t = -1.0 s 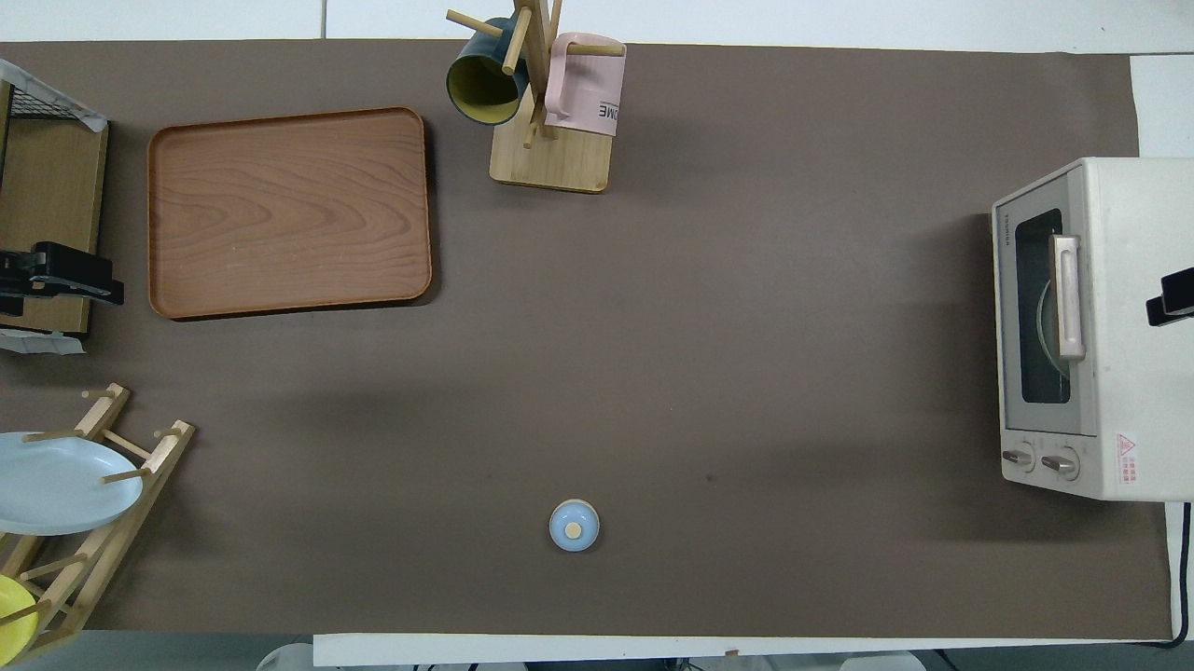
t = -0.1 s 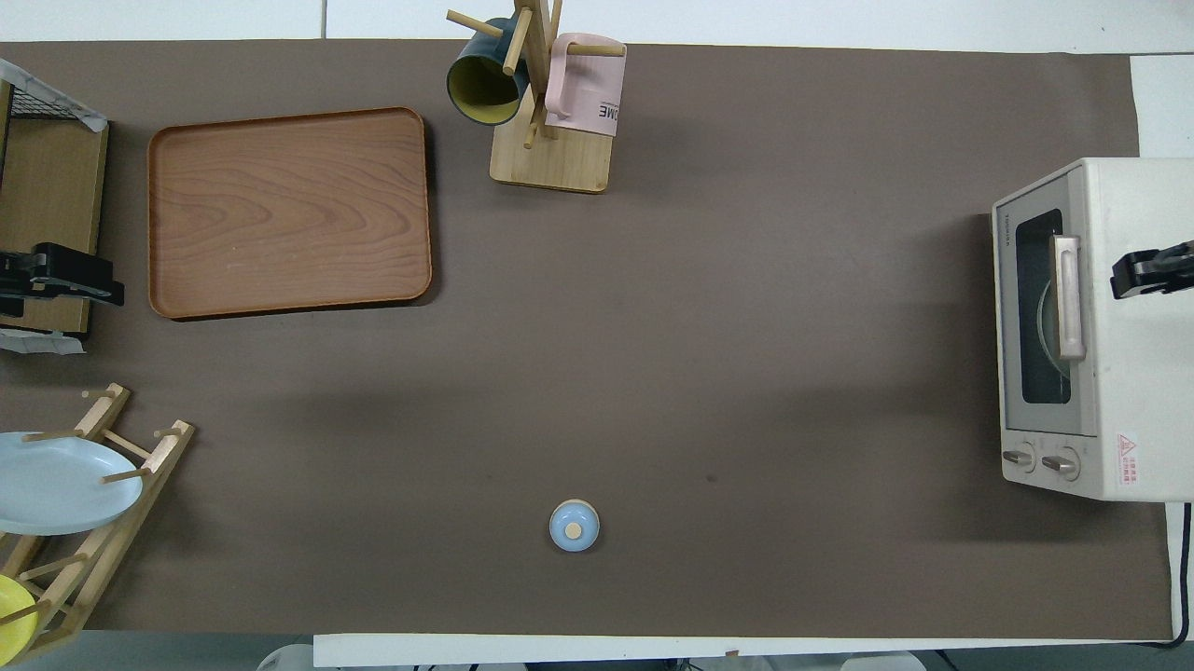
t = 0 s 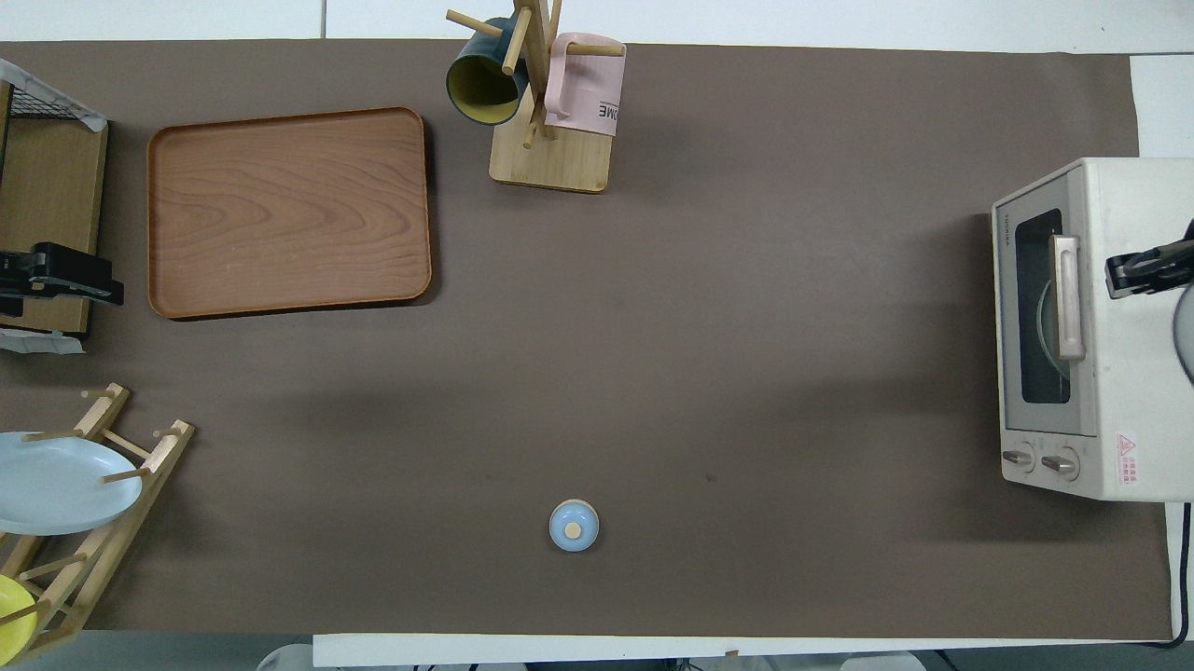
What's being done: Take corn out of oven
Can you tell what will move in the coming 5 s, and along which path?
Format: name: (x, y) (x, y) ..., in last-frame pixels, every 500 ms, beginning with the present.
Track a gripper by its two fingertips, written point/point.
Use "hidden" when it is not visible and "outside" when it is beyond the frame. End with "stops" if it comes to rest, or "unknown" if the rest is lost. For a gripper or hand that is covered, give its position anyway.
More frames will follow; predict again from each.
toaster oven door with glass window: (1041, 302) (1041, 302) (1036, 302) (966, 310) (940, 317) stops
pale green plate: (1101, 324) (1101, 324) (1100, 324) (1083, 328) (1052, 330) hidden (1026, 330) hidden hidden (703, 321) (612, 332)
yellow corn cob: hidden hidden hidden (1083, 328) (1050, 330) hidden hidden hidden hidden hidden hidden
robot's right gripper: (1157, 282)/(1115, 287) (1087, 296)/(1086, 296) (1054, 295)/(1053, 295) (917, 289)/(916, 289) (860, 273)/(852, 273) (946, 275)/(906, 274) (993, 303)/(947, 301) (975, 309)/(963, 309) (823, 282)/(821, 282) (554, 317)/(552, 316) (510, 303)/(498, 300)

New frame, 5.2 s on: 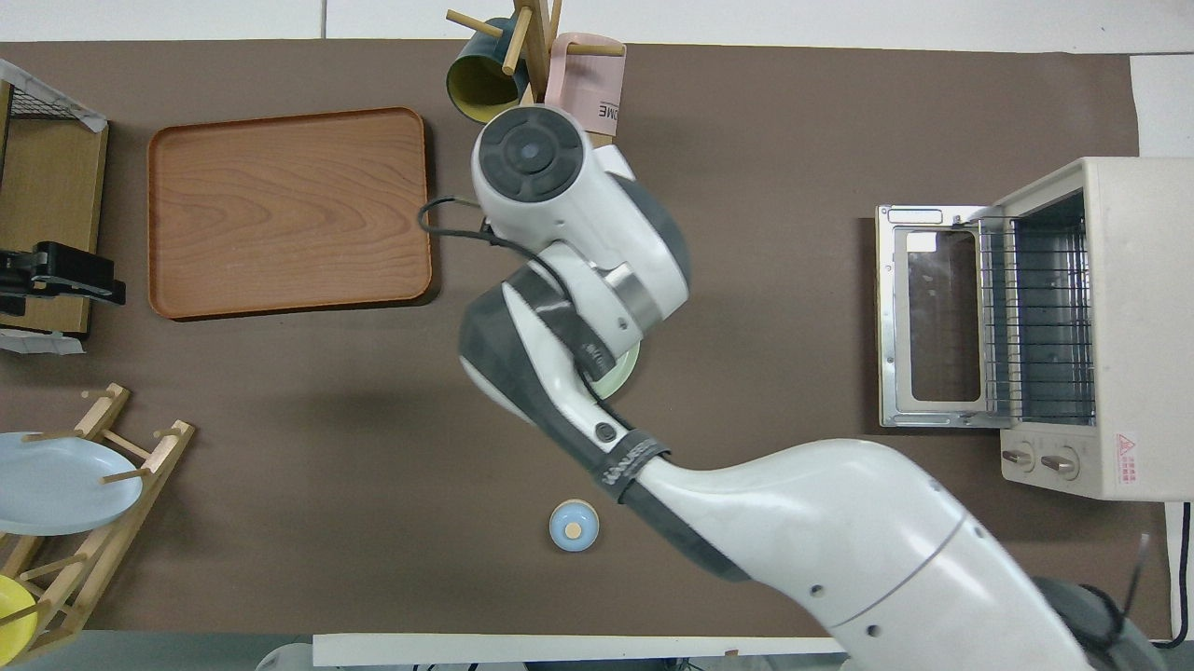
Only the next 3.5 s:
toaster oven door with glass window: (940, 317) (944, 315) (952, 313) (970, 310) (1041, 302) stops
yellow corn cob: hidden (571, 336) (576, 337) (541, 318) (349, 233) (247, 198) stops
robot's left gripper: (112, 292)/(18, 303) (431, 299)/(353, 305) (603, 314)/(538, 323) (578, 304)/(541, 313) (349, 210)/(311, 218) (270, 170)/(207, 178) (177, 197)/(97, 211) (58, 273)/outside
robot's right gripper: (570, 265)/(533, 252) (808, 280)/(807, 280) (860, 319)/(860, 319) (901, 298)/(900, 299) (1062, 276)/(1049, 278) (1192, 302)/(1091, 299) (1186, 310)/(1079, 306) (1188, 310)/(1081, 305)

